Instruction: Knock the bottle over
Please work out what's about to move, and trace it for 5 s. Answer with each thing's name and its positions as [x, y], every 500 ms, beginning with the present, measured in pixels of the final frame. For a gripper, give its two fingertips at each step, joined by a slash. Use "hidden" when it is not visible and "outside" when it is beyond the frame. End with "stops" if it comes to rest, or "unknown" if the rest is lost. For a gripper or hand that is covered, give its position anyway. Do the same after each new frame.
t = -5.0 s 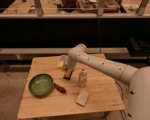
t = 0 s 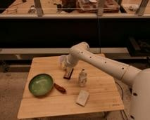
robot's right gripper: [69, 69]/[61, 69] [68, 69]/[60, 69] [68, 69]/[60, 69] [67, 69]/[61, 69] [67, 69]/[66, 69] [69, 70]/[68, 69] [72, 70]/[68, 70] [71, 71]/[66, 70] [71, 71]/[66, 71] stops

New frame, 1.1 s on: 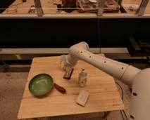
clear plastic bottle: [83, 78] [83, 78] [83, 78] [83, 78] [83, 78] [83, 78] [83, 78] [83, 78] [83, 78] [90, 79] [106, 83]
robot's right gripper: [68, 69]/[60, 69] [67, 69]/[61, 69] [68, 69]/[66, 69] [69, 70]/[68, 70] [72, 71]/[67, 70] [72, 70]/[66, 70] [71, 71]/[66, 71] [71, 71]/[65, 71] [72, 72]/[65, 71] [79, 71]/[77, 71] [87, 72]/[81, 71]

